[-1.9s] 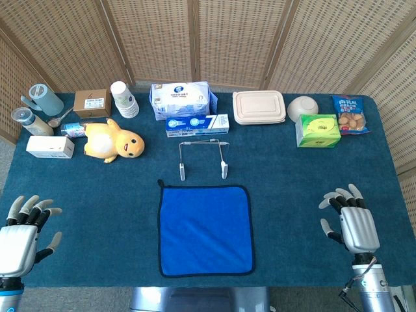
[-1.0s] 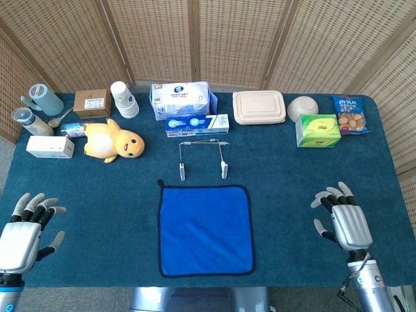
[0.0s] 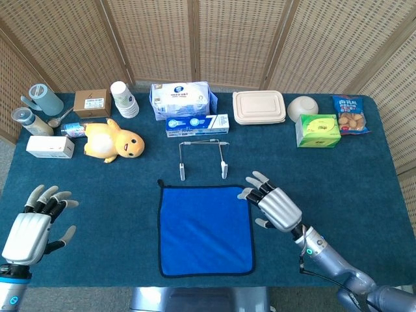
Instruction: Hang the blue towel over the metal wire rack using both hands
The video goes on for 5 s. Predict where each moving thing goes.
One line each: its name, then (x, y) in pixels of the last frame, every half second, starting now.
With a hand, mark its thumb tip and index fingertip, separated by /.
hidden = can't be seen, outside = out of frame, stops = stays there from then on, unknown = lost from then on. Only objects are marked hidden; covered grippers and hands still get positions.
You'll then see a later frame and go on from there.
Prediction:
left robot hand: (74, 227)/(78, 203) (76, 227)/(80, 204) (78, 228)/(81, 205) (79, 229)/(82, 206) (81, 229)/(84, 206) (78, 228)/(81, 205) (77, 228)/(80, 205) (74, 228)/(77, 205) (72, 229)/(75, 205) (80, 229)/(88, 205) (111, 228)/(125, 206)
right robot hand: (256, 220)/(239, 197) (252, 223)/(230, 203) (254, 226)/(230, 209) (254, 226)/(231, 209) (256, 226)/(233, 209) (251, 226)/(226, 209) (244, 226)/(217, 208) (235, 226)/(212, 210) (232, 225)/(220, 220) stops

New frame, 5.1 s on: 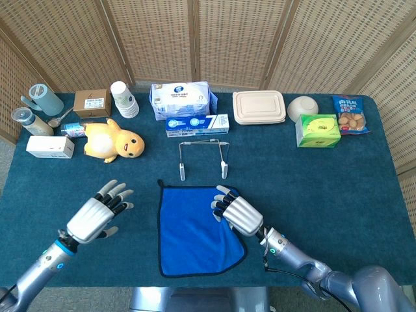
blue towel: (199, 230) (199, 230) (199, 230) (200, 230) (200, 230) (200, 230) (202, 229) (201, 230) (197, 223) (192, 200) (193, 169)
left robot hand: (117, 228)/(133, 206) (139, 230)/(157, 210) (149, 231)/(168, 212) (157, 231)/(175, 212) (160, 228)/(177, 211) (162, 227)/(179, 212) (166, 227)/(185, 214) (166, 226)/(176, 220) (156, 217)/(166, 212) (146, 197)/(158, 189) (141, 164)/(153, 153)
right robot hand: (229, 224)/(220, 221) (230, 224)/(220, 222) (231, 224)/(221, 222) (232, 224)/(223, 222) (233, 223)/(223, 221) (234, 222)/(224, 220) (235, 221)/(225, 219) (234, 221)/(224, 218) (233, 216)/(222, 212) (237, 197)/(225, 190) (243, 165)/(232, 155)

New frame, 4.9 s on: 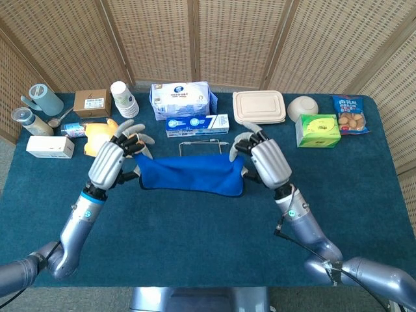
blue towel: (192, 174) (196, 150) (202, 135) (203, 135) (200, 142) (198, 146) (199, 147) (200, 147) (200, 148) (198, 152) (196, 155)
left robot hand: (139, 168)/(151, 158) (149, 146)/(159, 133) (157, 131)/(166, 118) (161, 129)/(170, 116) (155, 133)/(164, 121) (154, 135)/(162, 124) (155, 138)/(163, 127) (155, 137)/(163, 127) (157, 139)/(164, 128) (155, 144)/(161, 114) (150, 149)/(158, 107)
right robot hand: (243, 170)/(231, 161) (244, 144)/(233, 133) (244, 130)/(235, 119) (244, 131)/(235, 120) (242, 138)/(234, 128) (241, 142)/(233, 132) (243, 144)/(235, 135) (244, 145)/(237, 135) (245, 145)/(237, 135) (245, 150)/(236, 127) (249, 154)/(235, 119)

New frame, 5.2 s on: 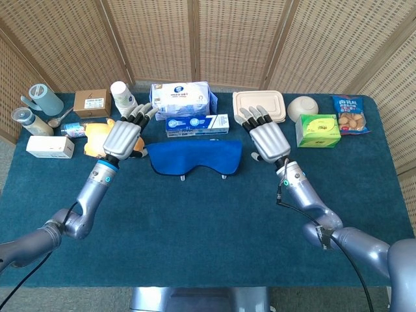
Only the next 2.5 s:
left robot hand: (147, 151)/(157, 109) (143, 154)/(154, 112) (136, 161)/(136, 112) (95, 198)/(86, 152) (61, 233)/(56, 192) (51, 250)/(48, 212)
right robot hand: (252, 154)/(235, 117) (258, 153)/(242, 114) (272, 155)/(263, 113) (299, 176)/(301, 135) (322, 205)/(324, 164) (344, 222)/(347, 182)

